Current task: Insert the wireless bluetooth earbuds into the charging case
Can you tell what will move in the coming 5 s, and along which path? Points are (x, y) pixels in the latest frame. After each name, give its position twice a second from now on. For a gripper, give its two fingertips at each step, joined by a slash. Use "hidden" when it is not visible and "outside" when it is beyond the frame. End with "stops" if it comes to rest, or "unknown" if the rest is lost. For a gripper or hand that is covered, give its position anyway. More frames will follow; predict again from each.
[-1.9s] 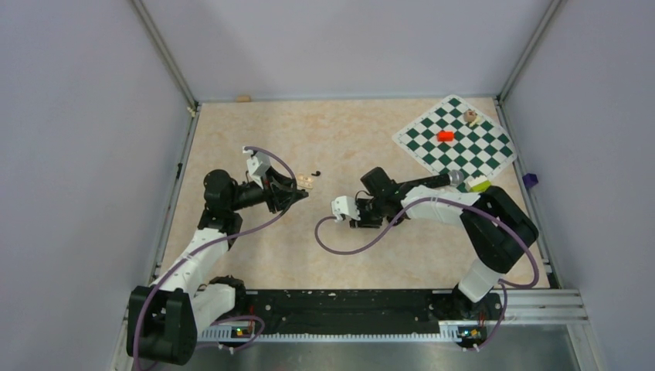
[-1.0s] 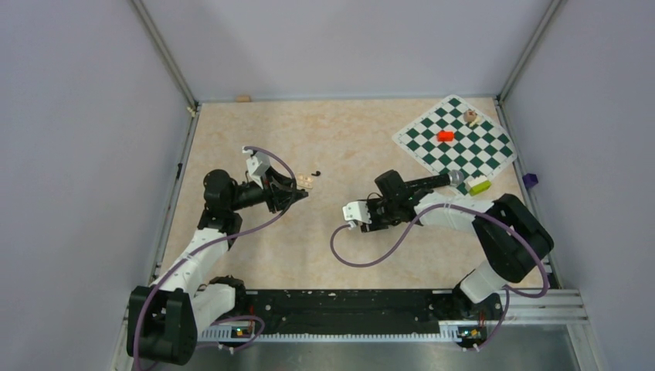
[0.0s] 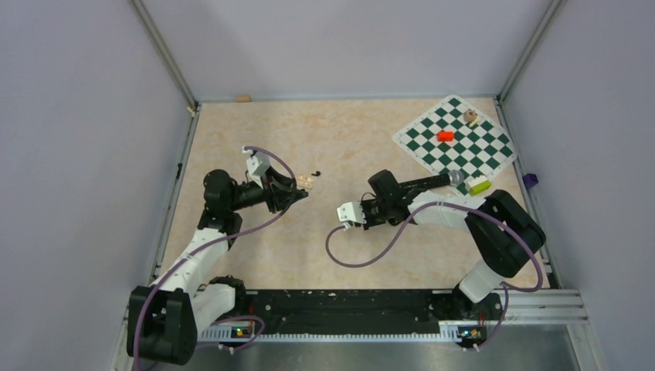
beige charging case: (305, 182) (307, 174) (318, 183) (324, 192) (323, 196) stops
first beige earbud: hidden hidden (343, 180) (340, 188) (333, 196) (330, 199) (329, 199) (327, 200) (325, 198) (322, 196) (320, 192)
robot's left gripper: (305, 186)/(308, 192) (306, 179)/(308, 185) (321, 188)/(322, 195) (326, 197)/(327, 204) (327, 199)/(327, 206) (327, 201)/(327, 208) (327, 202)/(327, 209) (327, 202)/(327, 209) (326, 201)/(326, 208) (324, 200)/(324, 207) (322, 195)/(322, 202)
robot's right gripper: (360, 220)/(359, 217) (356, 205)/(356, 201) (345, 178)/(345, 175) (340, 189)/(340, 186) (333, 199)/(333, 196) (331, 199)/(330, 196) (329, 199)/(329, 197) (327, 201)/(327, 198) (325, 199)/(325, 196) (322, 195)/(322, 193) (317, 188)/(318, 186)

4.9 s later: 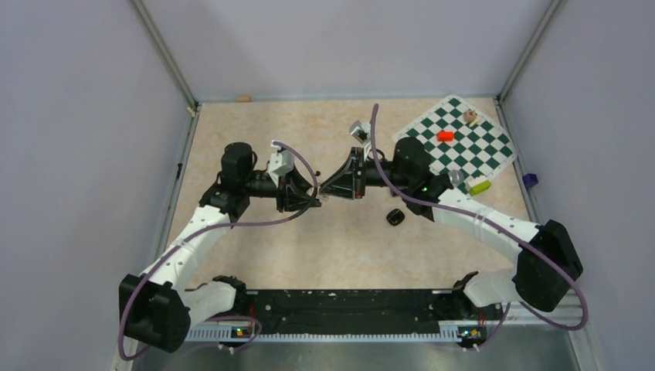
beige charging case: (319, 194) (319, 194) (313, 190) (297, 175) (259, 158) (223, 143) (220, 144) stops
first beige earbud: (320, 192) hidden hidden (302, 178) (264, 161) (228, 145) (225, 145) stops
robot's left gripper: (322, 196)/(322, 203) (320, 198)/(320, 205) (316, 193)/(316, 201) (301, 177)/(301, 184) (257, 151)/(261, 157) (227, 148)/(232, 152) stops
robot's right gripper: (319, 189)/(319, 187) (314, 190)/(316, 186) (318, 202)/(318, 186) (334, 195)/(327, 175) (300, 145)/(309, 138) (274, 170)/(277, 150) (244, 174)/(246, 152) (240, 180)/(243, 159) (236, 188)/(238, 167) (240, 181)/(242, 161) (263, 166)/(269, 148)

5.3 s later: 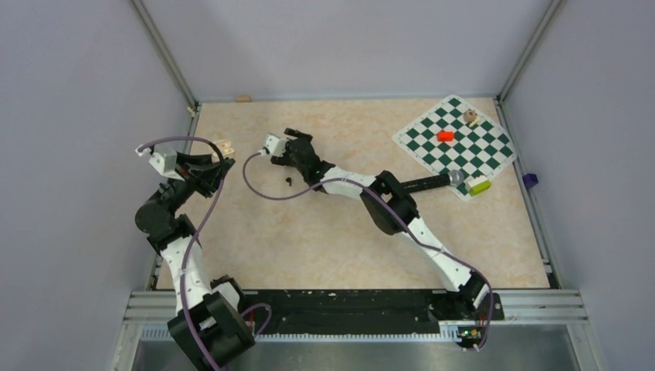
second beige earbud: hidden (320, 150) (320, 150) hidden hidden hidden hidden (340, 151) stops
robot's right gripper: (287, 150)/(296, 132) (320, 135)/(333, 120) (327, 143)/(336, 135) (317, 139)/(326, 123) (310, 150)/(317, 129) (318, 147)/(325, 126) (331, 146)/(340, 126) (345, 149)/(354, 132) (345, 158)/(352, 141) (345, 137)/(354, 122) (344, 153)/(353, 138)

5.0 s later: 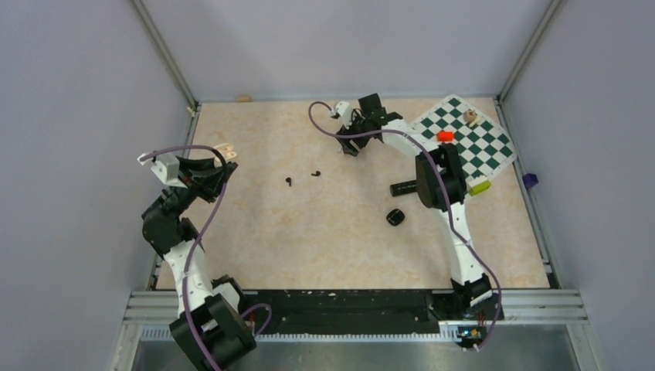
beige charging case: (226, 153) (226, 153) (226, 153) (226, 154) (226, 154) (226, 154) (242, 152) (276, 156) (314, 167) (325, 170) (324, 171)
first beige earbud: (231, 155) (231, 155) (231, 155) (231, 156) (231, 156) (231, 156) (247, 155) (280, 159) (319, 170) (330, 173) (329, 175)
second beige earbud: (340, 151) hidden (340, 151) hidden hidden hidden hidden hidden hidden (345, 162) (334, 172)
robot's left gripper: (229, 157)/(235, 161) (229, 157)/(235, 161) (230, 157)/(235, 162) (230, 157)/(235, 162) (230, 157)/(235, 162) (230, 157)/(235, 162) (233, 157)/(238, 162) (281, 159)/(283, 164) (317, 176)/(317, 180) (327, 175)/(327, 179) (328, 177)/(328, 182)
robot's right gripper: (344, 154)/(353, 139) (341, 152)/(350, 139) (339, 148)/(347, 142) (337, 151)/(344, 147) (336, 152)/(340, 149) (336, 154)/(339, 150) (337, 155)/(338, 153) (352, 134)/(354, 132) (363, 138)/(365, 134) (344, 165)/(345, 160) (332, 175)/(333, 170)

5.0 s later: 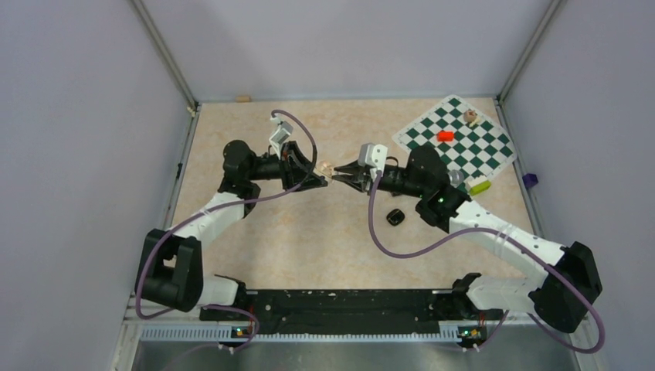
second beige earbud: (334, 172) (334, 169) (334, 170) (333, 170) (332, 170) (331, 168) (331, 164) (329, 162) (327, 163) stops

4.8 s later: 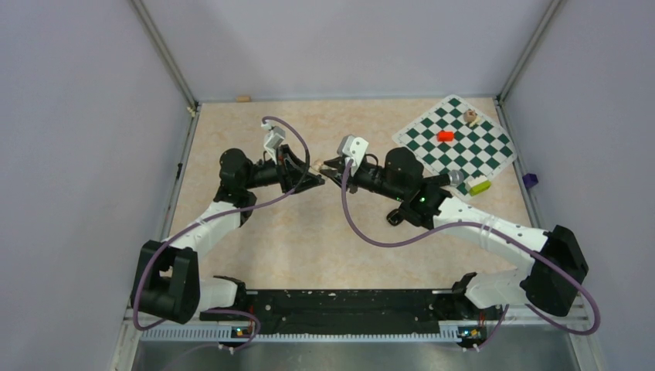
beige charging case: (317, 168) (320, 166) (314, 169) (307, 172) (305, 175) (311, 180) (317, 186) (332, 165) (351, 147) hidden (362, 166)
first beige earbud: (320, 171) (323, 168) (317, 171) (311, 174) (307, 176) hidden hidden hidden hidden hidden hidden
second beige earbud: (321, 166) (323, 164) (317, 167) (310, 169) (306, 171) hidden hidden hidden hidden hidden hidden
robot's left gripper: (324, 175)/(325, 179) (323, 174)/(324, 178) (321, 179)/(322, 184) (297, 163)/(298, 170) (315, 187)/(315, 194) (319, 196)/(319, 202) (320, 192)/(321, 198) (334, 166)/(336, 170) (355, 150)/(359, 151) (358, 165)/(363, 165) (355, 163)/(374, 163)
robot's right gripper: (320, 170)/(323, 163) (319, 170)/(325, 158) (336, 162)/(350, 132) (343, 161)/(361, 134) (333, 166)/(348, 141) (322, 186)/(332, 159) (335, 178)/(346, 146) (386, 143)/(415, 117) (397, 149)/(426, 127) (400, 150)/(429, 128) (402, 179)/(421, 149)

